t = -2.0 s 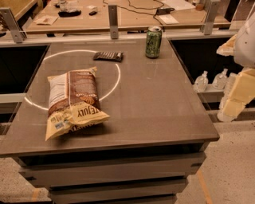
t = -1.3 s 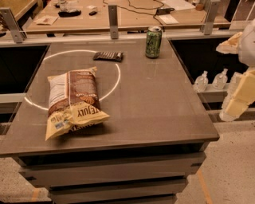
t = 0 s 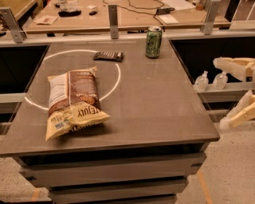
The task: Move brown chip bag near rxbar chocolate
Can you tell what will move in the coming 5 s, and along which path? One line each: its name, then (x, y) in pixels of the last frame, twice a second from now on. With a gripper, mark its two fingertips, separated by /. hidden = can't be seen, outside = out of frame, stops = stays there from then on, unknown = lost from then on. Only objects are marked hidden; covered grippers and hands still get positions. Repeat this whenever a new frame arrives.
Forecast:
robot gripper: (215, 62)/(222, 126) (190, 63)/(198, 117) (160, 61)/(170, 110) (157, 65)/(164, 113) (149, 74)/(147, 122) (135, 77)/(130, 128) (117, 78)/(115, 132) (112, 84)/(106, 137) (108, 92)/(99, 141) (105, 98)/(94, 139) (103, 102)/(97, 127)

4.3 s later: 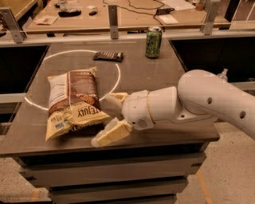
brown chip bag: (75, 101) (75, 100) (76, 99) (77, 95) (83, 88) (90, 84) (98, 83) (105, 82) (113, 81) (123, 76) (134, 71)
robot gripper: (106, 96)/(94, 143) (104, 100)/(96, 131) (102, 104)/(98, 120) (103, 101)/(103, 106) (112, 87)/(112, 92) (121, 79)/(121, 83) (129, 77)/(129, 81) (136, 76)/(137, 80) (144, 74)/(145, 78) (154, 68)/(155, 72) (164, 60)/(165, 65)

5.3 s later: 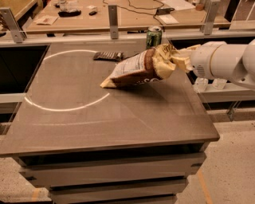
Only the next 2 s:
brown chip bag: (141, 67) (143, 64) (140, 63) (136, 62) (134, 62)
robot gripper: (170, 55)/(171, 59) (171, 50)/(172, 55) (168, 49)/(169, 53) (163, 49)/(164, 54) (161, 50)/(162, 54)

